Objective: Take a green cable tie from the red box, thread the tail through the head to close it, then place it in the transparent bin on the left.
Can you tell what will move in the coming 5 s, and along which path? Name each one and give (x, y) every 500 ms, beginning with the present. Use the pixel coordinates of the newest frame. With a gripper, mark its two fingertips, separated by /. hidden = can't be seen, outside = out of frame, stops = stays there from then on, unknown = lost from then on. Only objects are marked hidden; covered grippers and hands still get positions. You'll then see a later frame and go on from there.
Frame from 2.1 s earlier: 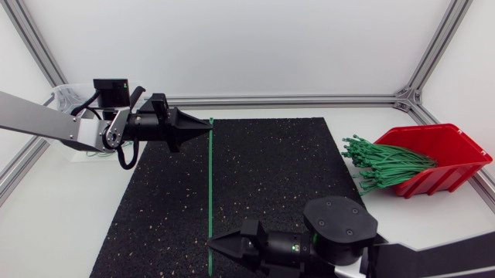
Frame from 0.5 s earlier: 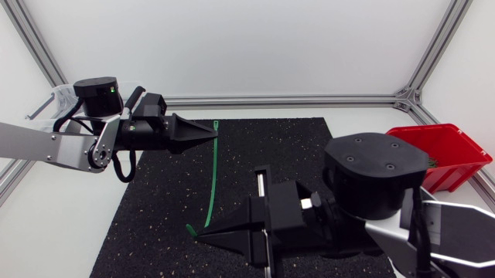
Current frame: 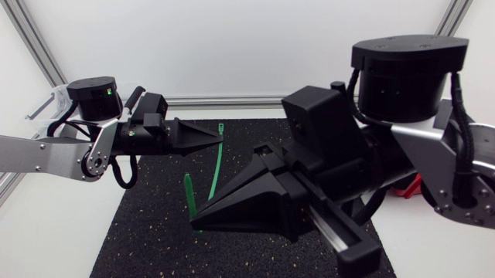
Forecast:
green cable tie: (207, 184) (215, 148) (216, 151) (216, 154) (221, 157) (223, 160) (223, 159) (224, 155) (224, 152) (227, 157) (228, 160)
robot's left gripper: (224, 140)/(224, 140) (225, 145)/(225, 145) (229, 148)/(229, 148) (228, 148)/(228, 148) (231, 148)/(231, 148) (223, 143)/(223, 143) (226, 132)/(226, 132) (229, 123)/(229, 124) (225, 118)/(225, 118) (232, 129)/(232, 129) (232, 129)/(232, 129)
robot's right gripper: (186, 227)/(186, 227) (202, 141)/(202, 141) (208, 143)/(208, 143) (198, 122)/(198, 122) (205, 117)/(205, 117) (212, 123)/(212, 123) (205, 130)/(205, 130) (204, 131)/(204, 131) (208, 133)/(208, 133) (210, 131)/(210, 131) (211, 135)/(211, 135)

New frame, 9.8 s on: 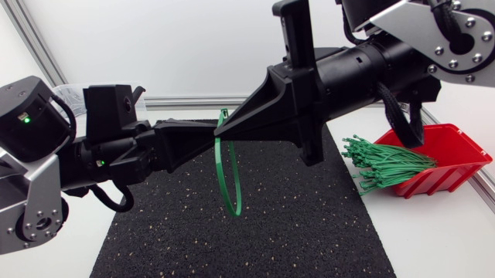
green cable tie: (228, 162) (227, 161) (229, 165) (231, 170) (231, 167) (230, 164) (232, 166) (236, 166) (239, 163) stops
robot's left gripper: (232, 132)/(232, 132) (230, 129)/(230, 129) (233, 133)/(233, 133) (232, 131)/(232, 131) (235, 143)/(235, 143) (232, 136)/(232, 136) (239, 144)/(239, 144) (238, 141)/(238, 141) (239, 142)/(239, 142) (240, 143)/(240, 143) (239, 139)/(239, 139)
robot's right gripper: (210, 136)/(210, 136) (211, 136)/(211, 136) (212, 133)/(212, 133) (214, 131)/(214, 131) (221, 126)/(221, 126) (219, 131)/(219, 131) (222, 128)/(222, 128) (231, 125)/(231, 125) (233, 131)/(233, 132) (233, 133)/(240, 150) (234, 157)/(243, 177)

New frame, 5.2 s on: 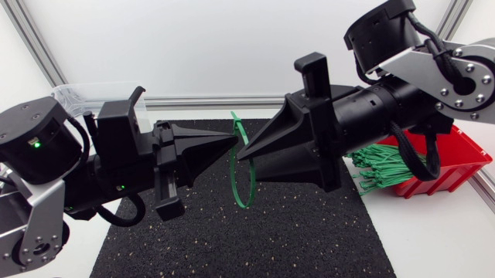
green cable tie: (243, 162) (242, 172) (241, 183) (241, 193) (243, 193) (245, 193) (245, 195) (245, 196) (245, 198) (245, 200) (256, 205)
robot's left gripper: (238, 140)/(239, 140) (235, 151)/(235, 151) (237, 163)/(237, 163) (242, 168)/(242, 168) (244, 170)/(244, 170) (244, 169)/(244, 170) (247, 173)/(247, 173) (247, 173)/(247, 173) (247, 173)/(247, 173) (248, 174)/(248, 174) (257, 181)/(257, 182)
robot's right gripper: (233, 158)/(244, 180) (232, 152)/(248, 185) (237, 146)/(251, 180) (232, 153)/(242, 177) (237, 148)/(242, 160) (242, 149)/(246, 159) (245, 145)/(250, 158) (239, 147)/(244, 158) (241, 149)/(244, 156) (243, 155)/(245, 160) (246, 157)/(246, 157)

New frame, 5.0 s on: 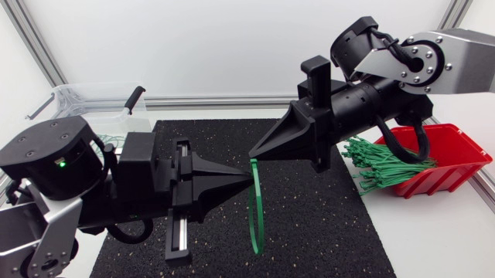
green cable tie: (256, 205) (266, 215) (237, 180) (185, 146) (84, 59) (63, 59) (96, 128) (101, 144) stops
robot's left gripper: (257, 181)/(257, 182) (262, 197)/(262, 197) (234, 165)/(234, 165) (183, 139)/(183, 139) (70, 44)/(70, 44) (57, 55)/(57, 55) (80, 97)/(93, 96) (57, 84)/(90, 81) (58, 90)/(97, 88) (56, 110)/(97, 110) (54, 137)/(98, 138)
robot's right gripper: (246, 157)/(246, 157) (240, 163)/(240, 163) (248, 152)/(258, 176) (286, 146)/(311, 163) (313, 134)/(345, 139) (321, 140)/(355, 141) (322, 146)/(356, 146) (333, 141)/(368, 140) (382, 131)/(421, 131) (397, 147)/(440, 146) (394, 159)/(439, 156)

